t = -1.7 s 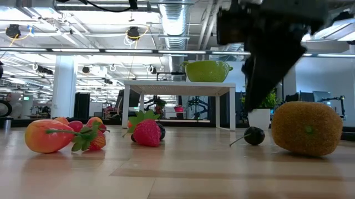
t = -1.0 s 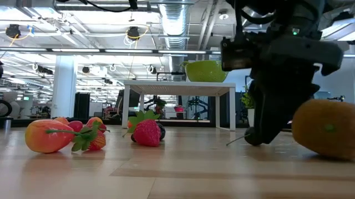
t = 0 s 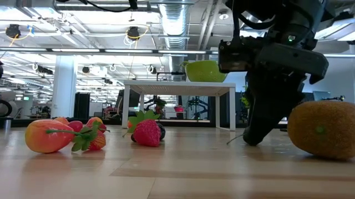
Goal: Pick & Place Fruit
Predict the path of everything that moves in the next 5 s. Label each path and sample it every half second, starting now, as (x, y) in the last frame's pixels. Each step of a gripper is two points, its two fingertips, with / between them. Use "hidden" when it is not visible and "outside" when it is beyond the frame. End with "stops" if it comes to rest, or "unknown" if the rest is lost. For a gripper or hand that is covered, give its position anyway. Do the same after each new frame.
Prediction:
dark cherry: (253, 136) (241, 135) (248, 135) (267, 135) (272, 136) (273, 136) (273, 136) (263, 125) (227, 67) hidden hidden
brown kiwi: (325, 130) (325, 130) (325, 130) (325, 130) (338, 130) (345, 130) (343, 130) stops
robot's right gripper: (248, 143)/(247, 141) (243, 141)/(243, 140) (221, 129)/(222, 131) (227, 133)/(228, 134) (283, 124)/(282, 127) (287, 131)/(287, 130) (294, 161)/(294, 159) (288, 154)/(288, 154) (232, 78)/(232, 78) (206, 33)/(206, 33) (209, 50)/(209, 50)

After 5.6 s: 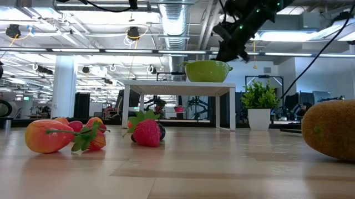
robot's left gripper: outside outside outside outside outside outside outside outside outside outside (180, 9)/(177, 0)
robot's right gripper: (214, 66)/(214, 66) (211, 63)/(213, 64) (191, 3)/(193, 10) outside outside (227, 15)/(223, 24) (264, 29)/(263, 31) (295, 1)/(295, 2) outside outside outside

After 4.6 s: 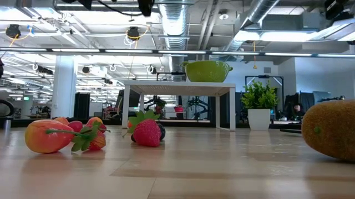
robot's left gripper: outside (181, 13)/(178, 4) (184, 61)/(183, 55) (164, 86)/(163, 83) (159, 90)/(157, 87) (149, 49)/(146, 42) (90, 64)/(85, 58) (73, 88)/(66, 85) (70, 107)/(61, 106) (64, 116)/(56, 117) (68, 116)/(63, 118)

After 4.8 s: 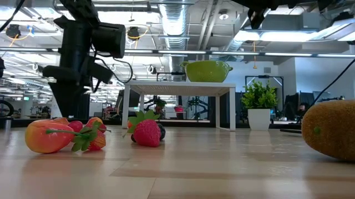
orange cherry: (61, 124) hidden hidden hidden (63, 121) (131, 50) (163, 4) (173, 6) (181, 8) stops
robot's left gripper: (71, 115)/(65, 116) (69, 119)/(66, 122) (61, 130)/(57, 134) (65, 126)/(64, 128) (67, 124)/(66, 124) (147, 43)/(146, 35) (175, 7)/outside (184, 11)/(184, 4) (186, 9)/(186, 1) stops
robot's right gripper: outside outside outside outside outside outside (189, 0)/(189, 2) outside/(189, 12) outside/(190, 6) outside/(186, 1) outside

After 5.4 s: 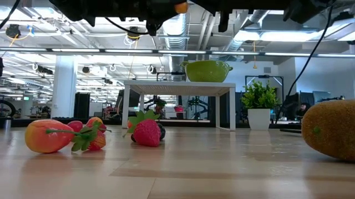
orange cherry: (181, 7) (191, 3) (205, 27) (217, 53) (221, 61) hidden hidden hidden hidden hidden hidden
robot's left gripper: (187, 7)/outside (186, 11)/outside (186, 12)/outside (186, 11)/outside (186, 11)/outside (186, 11)/outside (186, 18)/(186, 4) (148, 64)/(138, 51) (94, 102)/(81, 92) (83, 117)/(71, 113) (78, 135)/(67, 137)
robot's right gripper: outside outside (207, 17)/(207, 17) (217, 47)/(217, 47) (221, 55)/(221, 55) (221, 57)/(223, 58) (210, 25)/(214, 31) (211, 0)/(212, 7) stops

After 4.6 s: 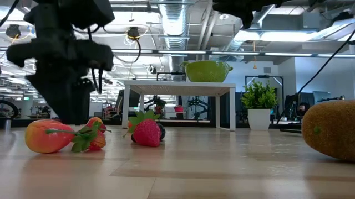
red cherry: hidden hidden hidden hidden hidden hidden hidden (182, 7) (202, 0) (212, 1) hidden
robot's left gripper: (79, 125)/(67, 123) (77, 131)/(66, 131) (69, 121)/(59, 119) (65, 136)/(55, 137) (60, 136)/(60, 136) (93, 100)/(93, 100) (171, 4)/(171, 4) outside outside outside outside
robot's right gripper: (212, 1)/(212, 8) (212, 1)/(212, 8) outside/(213, 7) outside/(213, 7) outside/(213, 7) outside/(213, 7) outside/(213, 7) outside/(213, 8) outside/(213, 9) outside/(213, 10) (201, 4)/(202, 13)

